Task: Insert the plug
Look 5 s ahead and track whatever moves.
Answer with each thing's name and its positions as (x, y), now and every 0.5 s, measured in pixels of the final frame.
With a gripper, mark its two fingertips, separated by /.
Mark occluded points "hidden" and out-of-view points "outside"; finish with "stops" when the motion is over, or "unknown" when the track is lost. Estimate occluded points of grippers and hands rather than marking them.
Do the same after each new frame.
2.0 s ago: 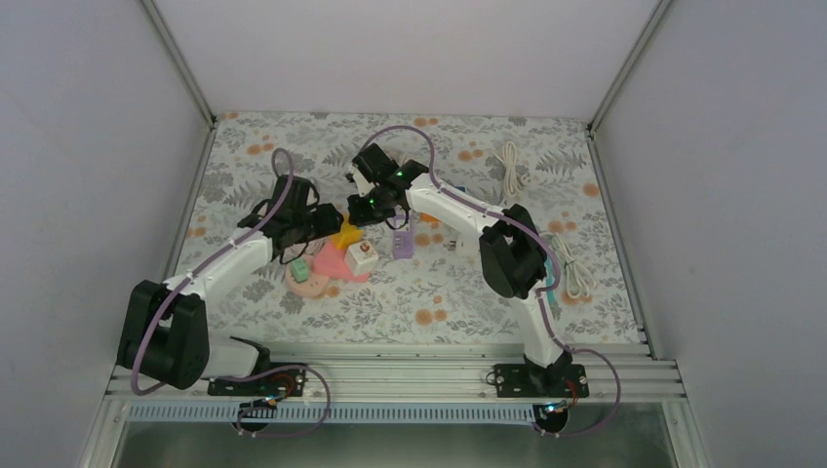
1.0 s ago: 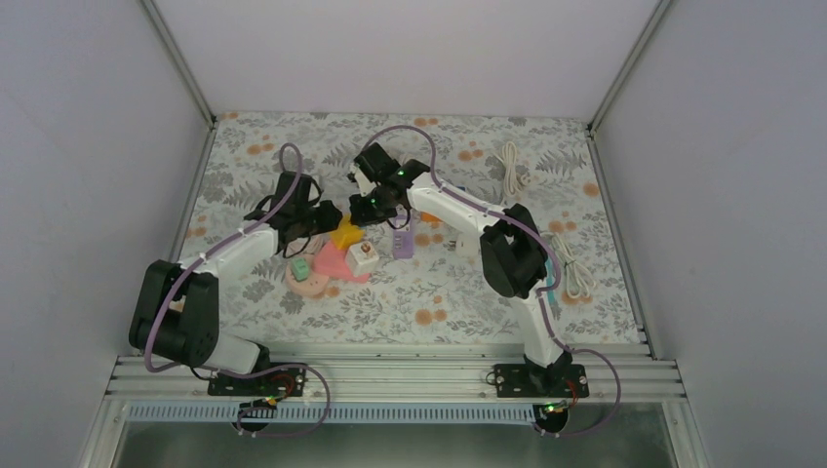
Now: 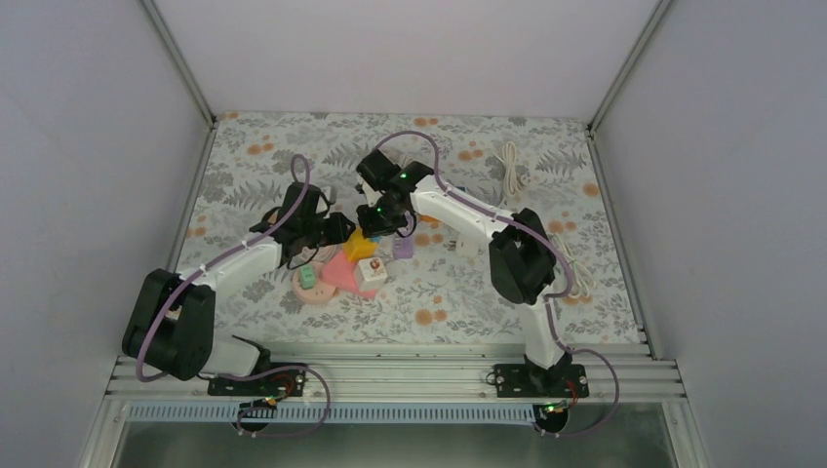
light blue plug adapter: (372, 233) (371, 233) hidden hidden hidden hidden hidden hidden (372, 213) (370, 195) (371, 185)
robot's left gripper: (348, 229)/(355, 227) (348, 228)/(354, 226) (347, 227)/(352, 225) (348, 227)/(353, 226) (351, 230)/(356, 228) (346, 230)/(354, 228) (346, 230)/(353, 228) (340, 230)/(356, 226) (343, 217)/(359, 212) (358, 197)/(361, 198) (360, 196)/(360, 197)
robot's right gripper: (364, 235)/(368, 235) (362, 235)/(366, 235) (361, 235)/(365, 234) (356, 232)/(361, 231) (364, 236)/(368, 236) (362, 232)/(370, 231) (364, 226)/(367, 225) (369, 231)/(373, 230) (364, 207)/(367, 206) (362, 183)/(365, 183) (367, 187)/(368, 187)

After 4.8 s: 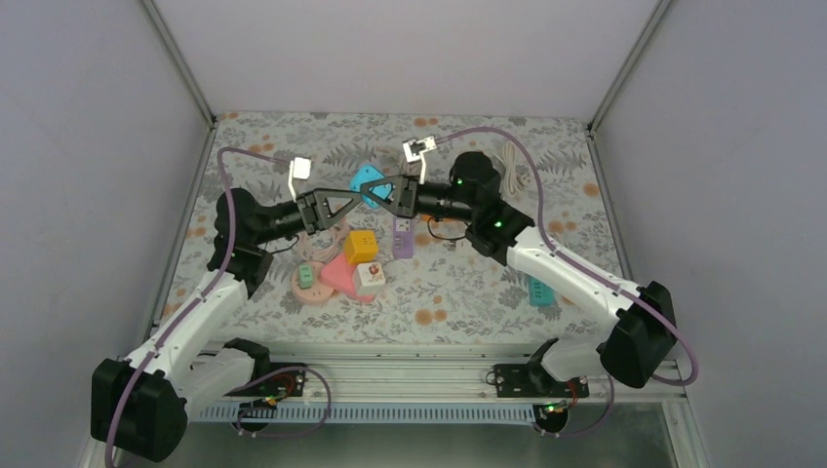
light blue plug adapter: (370, 184) (374, 189) (377, 194) (380, 197) (382, 201) (382, 210) (380, 218) (375, 224) stops
robot's left gripper: (360, 195)/(360, 196) (360, 191)/(360, 196) (360, 184)/(360, 189) (369, 188)/(369, 191) (373, 193)/(373, 196) (342, 172)/(366, 173) (330, 231)/(356, 227) (339, 241)/(358, 238) stops
robot's right gripper: (361, 189)/(362, 188) (369, 187)/(370, 187) (368, 199)/(369, 198) (368, 205)/(369, 203) (368, 213)/(368, 211) (378, 220)/(381, 219) (372, 225)/(376, 225) (364, 230)/(367, 230) stops

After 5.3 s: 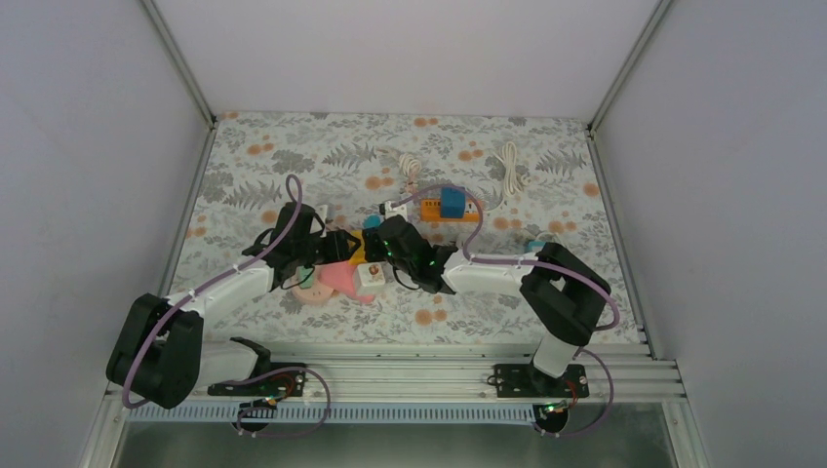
robot's left gripper: (342, 245)/(359, 242) (342, 245)/(359, 242) (342, 245)/(359, 242) (337, 245)/(357, 241) (334, 207)/(353, 205) (352, 206)/(354, 211) (355, 216)/(355, 220) (360, 211)/(360, 215) (365, 227)/(365, 231) (369, 233)/(369, 237) (369, 235)/(369, 239)
robot's right gripper: (364, 232)/(368, 232) (367, 235)/(371, 235) (368, 234)/(372, 233) (367, 230)/(371, 229) (357, 214)/(359, 213) (355, 228)/(355, 226) (355, 233)/(355, 231) (358, 231)/(357, 219) (369, 236)/(371, 228) (365, 256)/(367, 250) (367, 253)/(367, 251)

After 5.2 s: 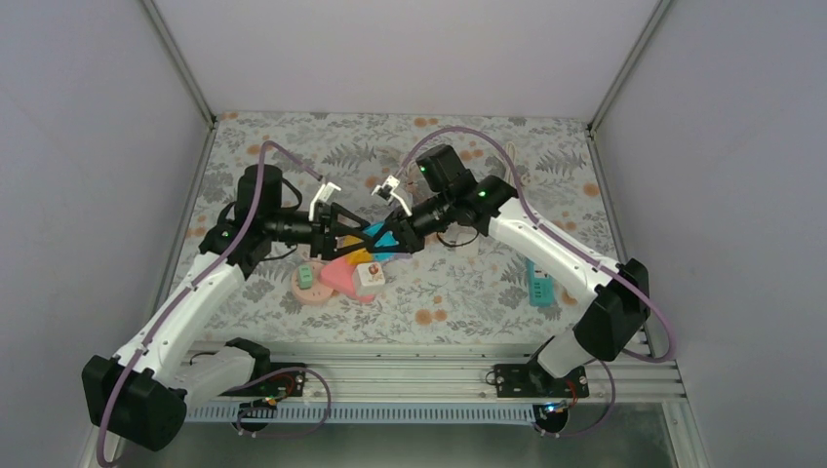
robot's left gripper: (368, 226)/(370, 240) (328, 214)/(351, 215) (329, 237)/(348, 233) (339, 242)/(356, 238) (341, 244)/(354, 241) (345, 243)/(355, 241) stops
robot's right gripper: (368, 248)/(369, 246) (371, 228)/(373, 227) (365, 225)/(368, 225) (370, 233)/(373, 233) (365, 238)/(368, 239) stops

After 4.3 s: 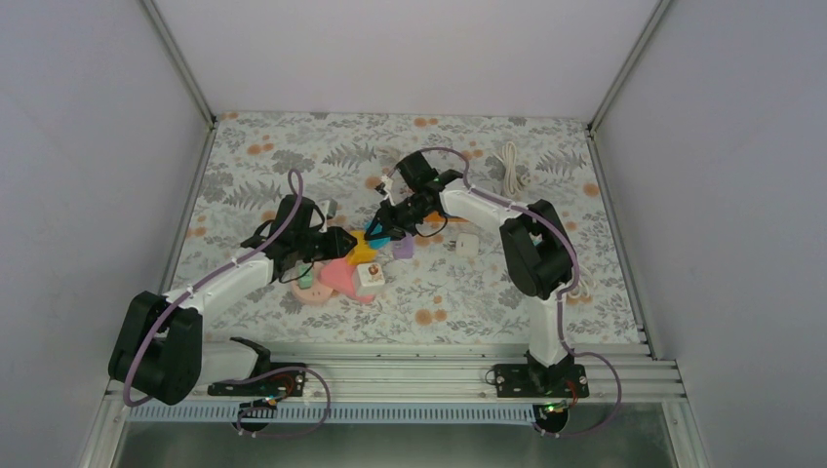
white cube socket with picture: (371, 277) (370, 277) (368, 277) (365, 276) (362, 273) (360, 270) (358, 270) stops
round pink socket with green plug: (313, 283) (312, 282) (311, 280) (309, 277) (307, 271) (305, 267) stops
teal power strip: (540, 275) hidden (540, 275) (540, 275) (540, 275) (540, 275) (540, 275) (540, 275) (540, 275) (536, 275) (518, 266)
robot's left gripper: (348, 243)/(355, 242) (348, 243)/(355, 242) (349, 243)/(355, 242) (348, 243)/(354, 242) (347, 239)/(352, 239) (346, 236)/(351, 235) (342, 237)/(350, 235) (320, 232)/(343, 226) (330, 204)/(354, 203) (338, 203)/(361, 204) (338, 202)/(361, 203)
robot's right gripper: (366, 240)/(369, 240) (366, 240)/(369, 240) (366, 240)/(370, 240) (364, 240)/(368, 241) (362, 237)/(366, 238) (356, 234)/(360, 234) (352, 231)/(368, 233) (387, 202)/(418, 209) (501, 235)/(536, 255) (515, 246)/(546, 270) (497, 240)/(529, 258)

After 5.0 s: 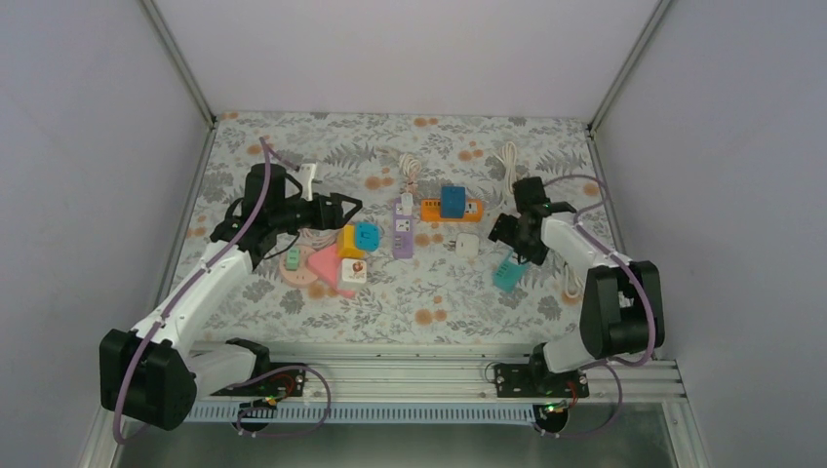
white plug adapter: (467, 244) (467, 244) (462, 240) (451, 228) (441, 223) (433, 219) (434, 206) (432, 195) (432, 190) stops
robot's left gripper: (338, 202)/(361, 203) (334, 199)/(358, 201) (336, 201)/(360, 203) (366, 212)/(389, 213) (412, 220)/(427, 218) (427, 214)/(430, 213) (426, 207)/(429, 206) (427, 195)/(427, 194) stops
robot's right gripper: (497, 237)/(529, 254) (465, 232)/(497, 241) (458, 238)/(479, 244) (453, 222)/(471, 229) (428, 200)/(441, 212) (422, 199)/(435, 212) (428, 189)/(443, 204) (434, 178)/(434, 178) (436, 175)/(436, 175) (437, 173)/(437, 173) (425, 177)/(426, 179)

